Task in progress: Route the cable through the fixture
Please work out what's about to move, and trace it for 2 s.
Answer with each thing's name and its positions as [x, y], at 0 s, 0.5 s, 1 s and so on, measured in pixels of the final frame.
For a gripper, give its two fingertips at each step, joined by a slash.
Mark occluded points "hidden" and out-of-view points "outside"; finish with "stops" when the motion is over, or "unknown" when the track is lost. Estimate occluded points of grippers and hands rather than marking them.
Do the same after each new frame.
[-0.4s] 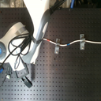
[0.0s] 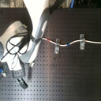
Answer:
white cable with colored marks: [50, 42] [50, 42] [51, 42] [52, 40] [52, 39]
robot gripper: [23, 46]/[24, 48] [20, 43]/[19, 45] [20, 41]/[19, 43] [26, 39]/[25, 41] [30, 36]/[29, 38]

